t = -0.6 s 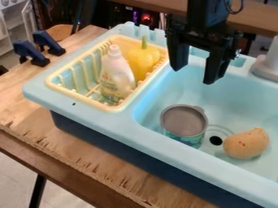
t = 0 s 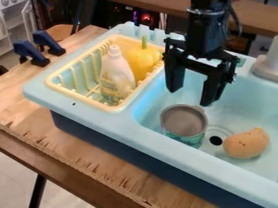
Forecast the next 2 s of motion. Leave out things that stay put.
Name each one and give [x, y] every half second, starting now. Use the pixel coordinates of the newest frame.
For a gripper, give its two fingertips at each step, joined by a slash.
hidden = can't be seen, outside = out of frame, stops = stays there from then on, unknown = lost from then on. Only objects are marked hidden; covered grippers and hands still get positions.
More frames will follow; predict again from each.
green patterned can: [184, 128] [184, 128] [185, 128] [188, 120] [191, 113]
black robot gripper: [174, 91]/[204, 105] [176, 113]/[207, 126] [184, 118]/[214, 130] [189, 112]/[218, 125] [195, 105]/[221, 120]

